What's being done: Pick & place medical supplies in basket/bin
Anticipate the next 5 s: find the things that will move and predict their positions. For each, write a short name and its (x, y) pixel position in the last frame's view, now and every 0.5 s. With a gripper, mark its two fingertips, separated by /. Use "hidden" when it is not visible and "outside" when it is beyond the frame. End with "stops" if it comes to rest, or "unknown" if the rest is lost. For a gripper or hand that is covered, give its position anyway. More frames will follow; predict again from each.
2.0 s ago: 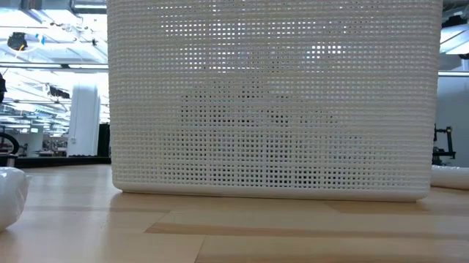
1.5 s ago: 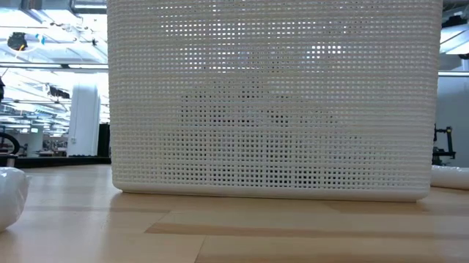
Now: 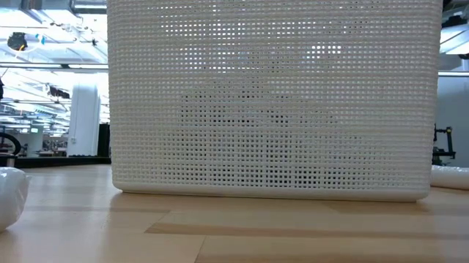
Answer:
right gripper: outside outside outside outside outside outside (455, 150)/(468, 163) (456, 169)/(468, 175) outside outside outside

